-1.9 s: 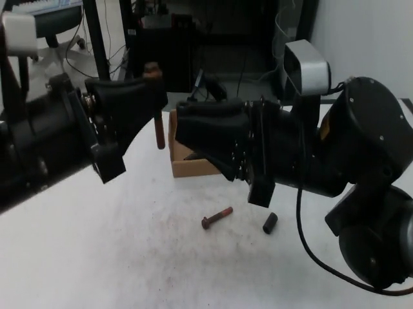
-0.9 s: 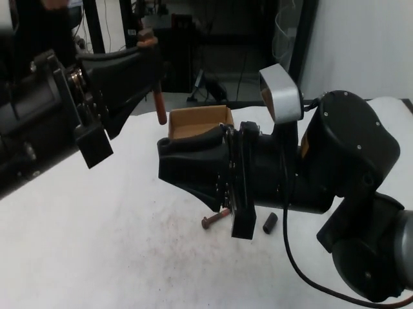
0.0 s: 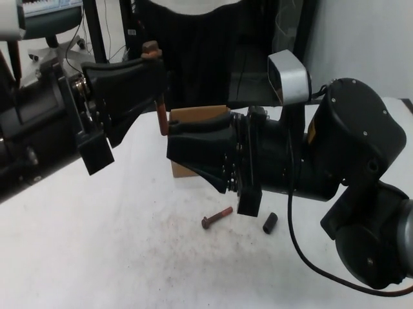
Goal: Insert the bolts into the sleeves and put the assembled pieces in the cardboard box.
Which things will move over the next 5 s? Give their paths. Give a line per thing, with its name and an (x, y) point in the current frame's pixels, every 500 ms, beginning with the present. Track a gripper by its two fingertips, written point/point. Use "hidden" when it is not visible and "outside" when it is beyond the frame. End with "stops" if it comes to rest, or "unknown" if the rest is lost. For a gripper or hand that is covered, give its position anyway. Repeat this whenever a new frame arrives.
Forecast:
rusty bolt: (157, 88) (157, 87) (157, 86) (158, 89) (162, 115) (165, 135) (165, 141) (171, 143) (186, 136) (195, 122) (201, 102)
black sleeve: (175, 135) (171, 145) (168, 148) (168, 147) (167, 150) (166, 151) (166, 148) (170, 132) (185, 126) (194, 113) (199, 94)
left gripper: (165, 76)/(158, 71) (165, 75)/(158, 70) (165, 74)/(158, 69) (166, 78)/(160, 73) (170, 105)/(164, 100) (176, 130)/(166, 118) (177, 142)/(164, 125) (161, 142)/(149, 130) (131, 101)/(124, 96) (116, 113)/(111, 111) (110, 161)/(106, 159)
right gripper: (168, 147)/(172, 135) (164, 157)/(168, 145) (162, 161)/(165, 149) (162, 160)/(165, 148) (160, 162)/(163, 150) (159, 165)/(163, 152) (160, 162)/(163, 149) (163, 141)/(166, 129) (178, 133)/(181, 122) (188, 118)/(193, 109) (194, 98)/(203, 92)

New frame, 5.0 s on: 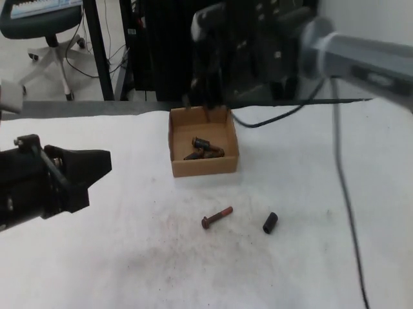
rusty bolt: (201, 102) (201, 127) (213, 123) (216, 130) (217, 140) (217, 140) (217, 140) hidden hidden hidden hidden
black sleeve: (199, 94) (199, 121) (211, 118) (214, 126) (216, 139) (216, 139) (216, 139) hidden hidden hidden hidden
left gripper: (110, 161)/(106, 159) (118, 167)/(114, 164) (119, 167)/(114, 165) (120, 168)/(115, 166) (121, 170)/(117, 167) (122, 170)/(117, 168) (122, 173)/(118, 171) (123, 186)/(118, 183) stops
right gripper: (194, 98)/(203, 92) (194, 125)/(204, 120) (206, 121)/(216, 116) (205, 121)/(220, 117) (208, 117)/(225, 117) (216, 134)/(224, 132) (216, 189)/(215, 174) (215, 236)/(211, 217) (225, 239)/(219, 225) (219, 223)/(210, 213) (207, 201)/(194, 189)

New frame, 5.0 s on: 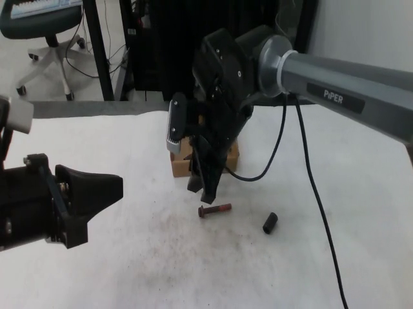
rusty bolt: (214, 210) (214, 210) (215, 213) (216, 217) (213, 221) (208, 224) (208, 227) (207, 227) (206, 227) (224, 203) (270, 143)
left gripper: (123, 187)/(118, 184) (123, 187)/(118, 184) (122, 187)/(118, 184) (122, 186)/(117, 184) (121, 186)/(116, 183) (120, 185)/(116, 183) (120, 185)/(116, 183) (120, 185)/(116, 183) (120, 185)/(116, 183) (138, 188)/(132, 186) (182, 195)/(174, 195)
right gripper: (207, 201)/(194, 189) (220, 207)/(207, 198) (222, 217)/(210, 208) (224, 226)/(212, 217) (220, 236)/(211, 225) (209, 243)/(204, 228) (209, 249)/(203, 234) (207, 250)/(202, 233) (205, 250)/(199, 231) (221, 221)/(217, 203) (264, 148)/(263, 135)

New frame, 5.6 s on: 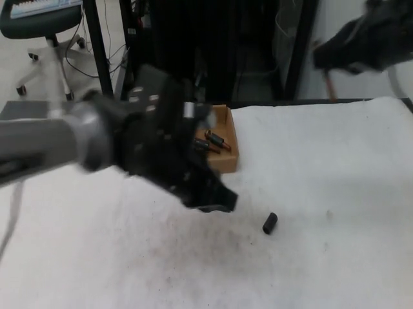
rusty bolt: (325, 71) (407, 46) (408, 57) (409, 61) (411, 66) (412, 69) (412, 69) (412, 69) (411, 69) (407, 71) (405, 75)
black sleeve: (270, 223) (270, 223) (270, 223) (270, 223) (270, 223) (265, 225) (239, 236) (213, 247) (198, 253) (201, 253) (203, 252)
left gripper: (234, 203)/(223, 205) (285, 188)/(268, 192) (298, 221)/(278, 231) (300, 227)/(279, 233) (301, 232)/(280, 235) (296, 239)/(275, 239) (269, 247)/(247, 247) (241, 255)/(220, 255) (224, 262)/(204, 261) (222, 265)/(206, 263) (220, 267)/(205, 260)
right gripper: (316, 61)/(319, 53) (395, 34)/(399, 28) (396, 44)/(400, 38) (398, 48)/(402, 42) (400, 53)/(405, 46) (402, 56)/(407, 49) (402, 55)/(407, 49) (402, 55)/(407, 49) (400, 55)/(404, 49) (394, 57)/(399, 50) (391, 61)/(395, 54)

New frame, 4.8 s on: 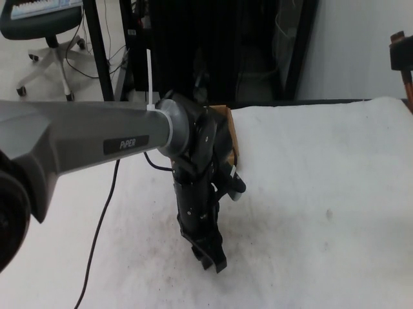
rusty bolt: (405, 72) (404, 75) (393, 54) (343, 16) (266, 82) (231, 113) (233, 107) (236, 106) (233, 109) (228, 115) (228, 125)
black sleeve: (203, 252) (210, 249) (241, 215) (261, 142) (242, 184) (240, 183) (231, 171) (224, 164) (225, 172) (225, 177) (225, 181)
left gripper: (221, 268)/(208, 265) (222, 261)/(207, 253) (246, 221)/(236, 223) (269, 155)/(260, 149) (252, 200)/(244, 189) (250, 199)/(243, 187) (240, 186)/(233, 175) (233, 179)/(225, 167) (234, 188)/(226, 176) (234, 192)/(226, 181) (234, 196)/(226, 184)
right gripper: (391, 58)/(396, 51) (390, 62)/(394, 54) (387, 52)/(392, 45) outside (261, 68)/(265, 58) (223, 99)/(227, 90) (226, 94)/(230, 84) (228, 93)/(232, 83) (226, 96)/(229, 86) (221, 102)/(225, 92) (220, 112)/(224, 102)

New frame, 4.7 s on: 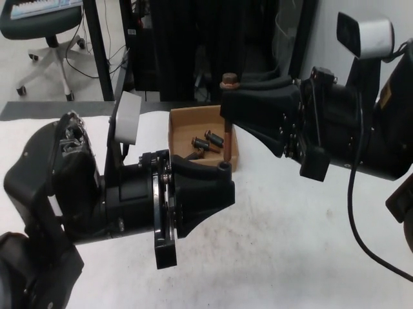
rusty bolt: (228, 117) (227, 131) (223, 129) (219, 128) (219, 143) (219, 155) (217, 159) (215, 169) (216, 171) (189, 111) (193, 126)
black sleeve: (225, 177) (225, 183) (224, 182) (224, 182) (222, 174) (220, 169) (217, 163) (216, 162) (216, 162) (190, 104) (194, 120)
left gripper: (234, 192)/(226, 181) (234, 198)/(226, 187) (234, 198)/(226, 186) (234, 197)/(226, 185) (231, 189)/(224, 177) (230, 182)/(222, 171) (226, 174)/(218, 164) (225, 171)/(217, 161) (225, 173)/(217, 162) (196, 113)/(190, 104) (202, 125)/(191, 119)
right gripper: (221, 104)/(225, 93) (219, 118)/(223, 108) (215, 117)/(219, 107) (211, 117)/(215, 106) (212, 131)/(216, 120) (213, 143)/(216, 132) (212, 146)/(219, 131) (217, 139)/(225, 120) (251, 100)/(254, 96) (251, 100)/(254, 96) (248, 108)/(252, 102)

